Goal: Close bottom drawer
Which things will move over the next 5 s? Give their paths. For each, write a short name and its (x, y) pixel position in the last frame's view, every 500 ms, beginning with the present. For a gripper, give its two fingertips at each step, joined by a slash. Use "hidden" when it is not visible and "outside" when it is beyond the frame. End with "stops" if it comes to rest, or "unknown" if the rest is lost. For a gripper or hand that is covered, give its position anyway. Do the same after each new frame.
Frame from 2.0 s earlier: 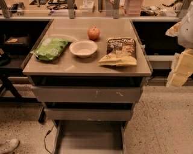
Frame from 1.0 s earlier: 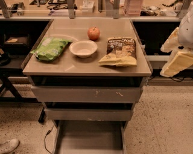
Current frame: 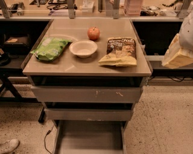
robot gripper with yellow fingers: (163, 65)/(164, 60) (162, 94)/(163, 88) (155, 127)/(156, 120) (155, 139)/(156, 131) (153, 148)/(154, 140) (147, 153)/(148, 150) outside outside outside outside outside

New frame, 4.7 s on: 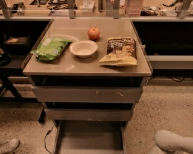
gray drawer: (90, 142) (90, 142) (90, 142) (90, 142) (90, 142) (90, 142) (90, 142) (90, 141) (90, 140) (90, 137) (90, 134)

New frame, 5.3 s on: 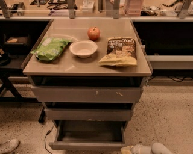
gray drawer: (90, 132) (90, 131) (90, 130) (90, 126) (90, 123) (91, 121) stops
robot gripper with yellow fingers: (121, 150)/(122, 148) (121, 149)/(122, 147) (120, 147)/(121, 145) (118, 143)/(119, 140) (117, 138)/(118, 135) (116, 133)/(118, 131) (115, 131)/(117, 129) (121, 133)/(123, 131) (139, 140)/(141, 138) (152, 145)/(153, 143) (153, 145)/(153, 142)

